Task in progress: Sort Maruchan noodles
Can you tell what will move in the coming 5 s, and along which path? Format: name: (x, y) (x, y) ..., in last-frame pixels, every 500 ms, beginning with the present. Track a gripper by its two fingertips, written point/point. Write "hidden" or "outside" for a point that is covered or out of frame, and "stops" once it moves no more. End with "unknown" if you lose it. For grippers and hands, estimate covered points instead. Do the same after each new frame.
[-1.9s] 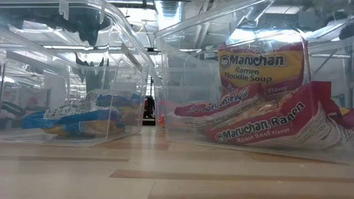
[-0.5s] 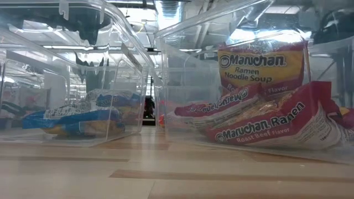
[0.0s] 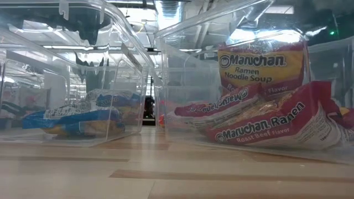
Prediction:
blue and yellow ramen packet: hidden hidden hidden hidden hidden hidden (159, 2) (112, 17) (103, 48) (87, 68) (72, 88)
robot's right gripper: (316, 100)/(336, 99) (328, 119)/(341, 116) (328, 132)/(338, 129) (328, 118)/(328, 118) (283, 68)/(283, 68) (233, 30)/(233, 30) outside outside (114, 9)/(120, 17) (162, 12)/(171, 21) (217, 21)/(224, 31)

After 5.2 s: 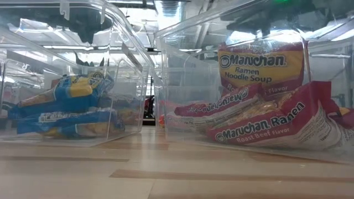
robot's right gripper: (221, 18)/(227, 27) (221, 22)/(228, 30) (221, 22)/(228, 30) (221, 22)/(228, 31) (221, 23)/(228, 31) (221, 26)/(228, 33) (230, 34)/(235, 39) (248, 29)/(248, 29) (243, 27)/(243, 27) (247, 18)/(247, 18) (247, 17)/(247, 18)

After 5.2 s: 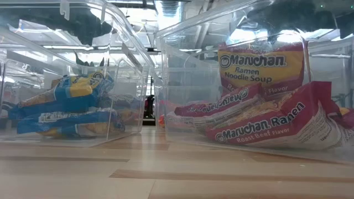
robot's left gripper: (115, 29)/(115, 29) (116, 29)/(116, 29) (112, 25)/(112, 25) (106, 23)/(106, 23) (106, 23)/(106, 23) (106, 23)/(106, 23) (106, 23)/(106, 23) (106, 23)/(106, 23) (106, 23)/(106, 23) (106, 23)/(106, 23) outside

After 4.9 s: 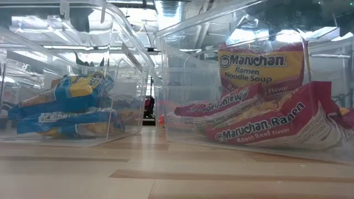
robot's left gripper: (105, 3)/(105, 2) outside outside outside outside outside outside outside outside outside outside

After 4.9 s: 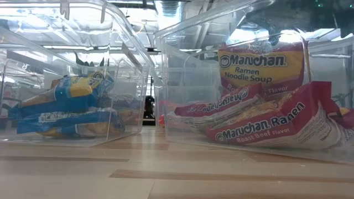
dark red ramen packet: hidden hidden hidden (202, 16) (211, 54) (217, 76) stops
red and yellow ramen packet: (262, 72) (262, 72) (262, 72) (264, 74) (273, 82) (279, 87) stops
robot's left gripper: outside outside outside outside outside outside outside outside (104, 1)/outside stops

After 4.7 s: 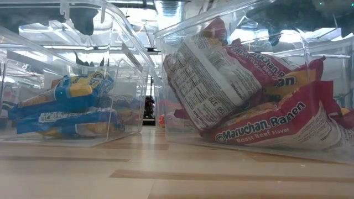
robot's right gripper: (246, 14)/(246, 16) (246, 14)/(246, 16) (247, 8)/(246, 9) outside outside outside outside outside outside outside outside

